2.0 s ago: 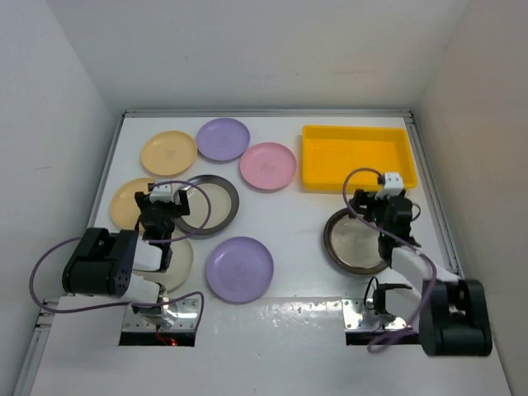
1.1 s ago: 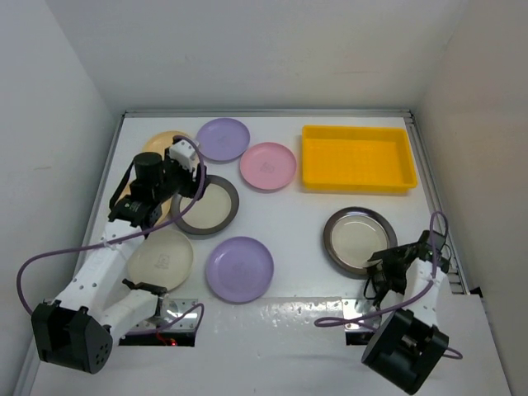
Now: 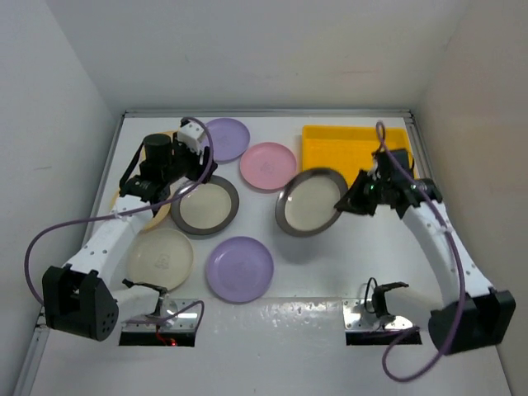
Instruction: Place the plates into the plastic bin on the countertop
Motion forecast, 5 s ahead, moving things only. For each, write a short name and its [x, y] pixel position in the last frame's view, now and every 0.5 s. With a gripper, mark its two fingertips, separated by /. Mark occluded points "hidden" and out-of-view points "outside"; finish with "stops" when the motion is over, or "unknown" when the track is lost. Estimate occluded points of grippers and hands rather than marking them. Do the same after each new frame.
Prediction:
dark-rimmed metal plate: [311, 201] [349, 160] [353, 153] stops
dark-rimmed metal plate: [205, 205] [205, 205] [204, 205] [205, 202] [209, 194] [212, 183] [218, 175] [327, 148] [357, 147] [353, 150] [353, 150]
robot's left gripper: [199, 154]/[217, 163] [181, 148]/[200, 153] [176, 182]/[194, 187] [190, 191]/[190, 191] [194, 162]/[194, 162] [202, 160]/[202, 160] [201, 148]/[203, 151] [162, 105]/[188, 114] [157, 128]/[182, 133] [161, 133]/[185, 138] [150, 151]/[176, 157]
robot's right gripper: [337, 205]/[338, 205] [377, 156]/[378, 156] [368, 156]/[385, 173] [345, 146]/[370, 154] [234, 183]/[253, 174] [231, 167]/[245, 160] [233, 182]/[234, 181] [352, 147]/[353, 147] [366, 159]/[368, 163] [358, 160]/[382, 170] [260, 213]/[279, 206]

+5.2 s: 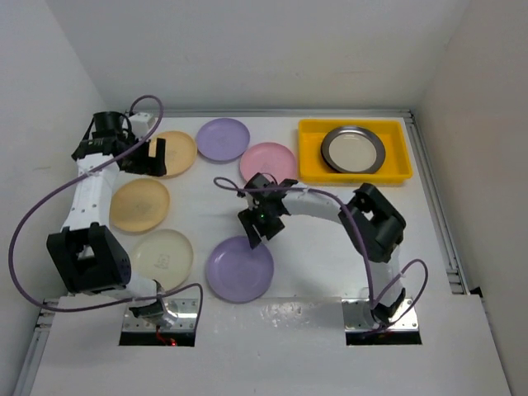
purple plate: [239, 269] [276, 218] [357, 136] [353, 149] stops
orange plate: [139, 205] [139, 205] [139, 205] [141, 205] [157, 175] [203, 144] [231, 151] [305, 147] [360, 145] [356, 148] [356, 148]
robot's left gripper: [139, 166]/[166, 170] [131, 169]/[159, 175] [97, 185]/[125, 179] [101, 215]/[121, 207] [118, 193]/[118, 193] [192, 127]/[192, 127] [214, 133]/[214, 133] [198, 126]/[220, 136] [170, 136]/[193, 140] [170, 136]/[193, 139] [140, 158]/[160, 157]
robot's right gripper: [254, 244]/[267, 237] [288, 208]/[288, 208] [381, 156]/[381, 156] [361, 156]/[383, 167] [319, 142]/[346, 143] [239, 134]/[258, 128] [265, 143]/[267, 143] [309, 142]/[309, 142] [381, 160]/[381, 160] [379, 161]/[394, 172] [307, 148]/[314, 150]

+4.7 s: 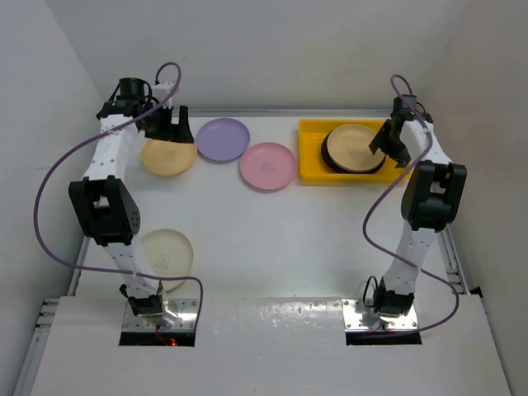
pink plate: [268, 166] [268, 166] [268, 166] [307, 139] [358, 114] [361, 143] [356, 147] stops
orange plate: [168, 153] [168, 153] [168, 153] [168, 153] [168, 153] [168, 153] [168, 153] [175, 153] [177, 172] [227, 160] [233, 158]
purple plate: [223, 139] [223, 139] [223, 139] [222, 138] [222, 138] [222, 138] [222, 138] [231, 136] [238, 135] stops
robot's left gripper: [169, 137]/[191, 140] [129, 171]/[150, 169] [128, 167]/[149, 166] [129, 167]/[150, 165] [128, 166]/[149, 164] [128, 166]/[149, 164] [127, 166]/[149, 164] [145, 160]/[157, 158] [153, 165]/[153, 165] [204, 142]/[204, 142] [212, 139]/[212, 139]
robot's right gripper: [376, 154]/[395, 165] [279, 176]/[293, 186] [280, 184]/[285, 190] [285, 189]/[285, 189] [385, 129]/[385, 129] [379, 149]/[386, 154] [368, 152]/[392, 162] [321, 155]/[345, 159] [283, 157]/[308, 153] [261, 155]/[276, 153] [265, 154]/[265, 154]

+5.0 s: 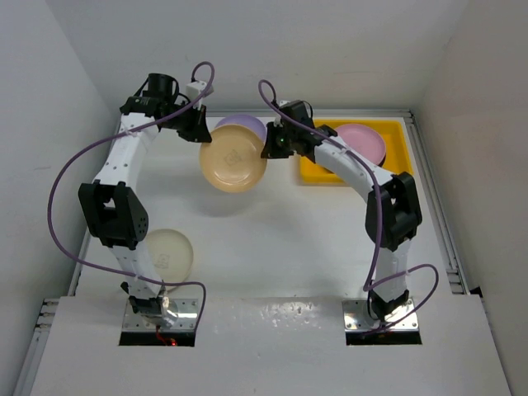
orange plate: [233, 158] [307, 133] [352, 141] [356, 146] stops
cream plate: [160, 260] [160, 260] [160, 260] [160, 260] [160, 260] [161, 264] [207, 199] [324, 148] [355, 145] stops
robot's left gripper: [212, 139]/[212, 139] [199, 137]/[218, 144] [171, 146]/[192, 150] [169, 145]/[190, 150] [94, 188]/[121, 181] [86, 192]/[115, 186] [86, 192]/[114, 185] [100, 179]/[126, 175] [127, 169]/[151, 168] [202, 140]/[223, 143] [219, 138]/[221, 138]
robot's right gripper: [265, 154]/[265, 154] [320, 144]/[320, 144] [383, 158]/[383, 159] [372, 156]/[390, 169] [204, 188]/[223, 182] [192, 254]/[193, 253] [235, 190]/[235, 190] [376, 135]/[376, 135] [379, 155]/[384, 159] [367, 152]/[388, 161] [351, 137]/[375, 144]

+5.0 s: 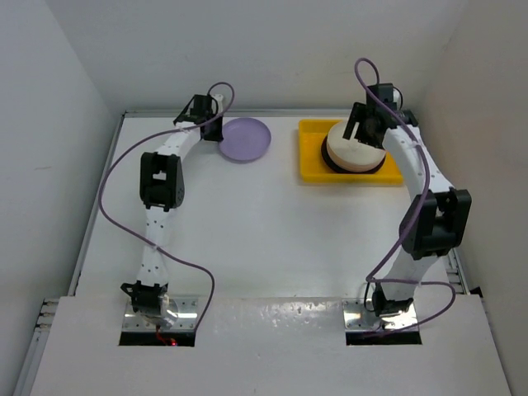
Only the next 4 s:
purple plate: [244, 139] [248, 141] [259, 151] [267, 161] [295, 142] [354, 134] [358, 141] stops
robot's left gripper: [219, 138]/[221, 138] [226, 138]/[226, 138] [246, 131]/[246, 131] [249, 139]/[249, 139] [231, 134]/[249, 140] [205, 131]/[224, 136] [206, 134]/[225, 138] [201, 133]/[221, 138] [176, 199]/[197, 212]
robot's right gripper: [351, 137]/[375, 144] [353, 138]/[376, 146] [287, 144]/[302, 144] [296, 158]/[299, 159] [320, 150]/[320, 150] [384, 151]/[384, 151] [374, 156]/[383, 166] [386, 138]/[408, 156] [363, 234]/[383, 256]

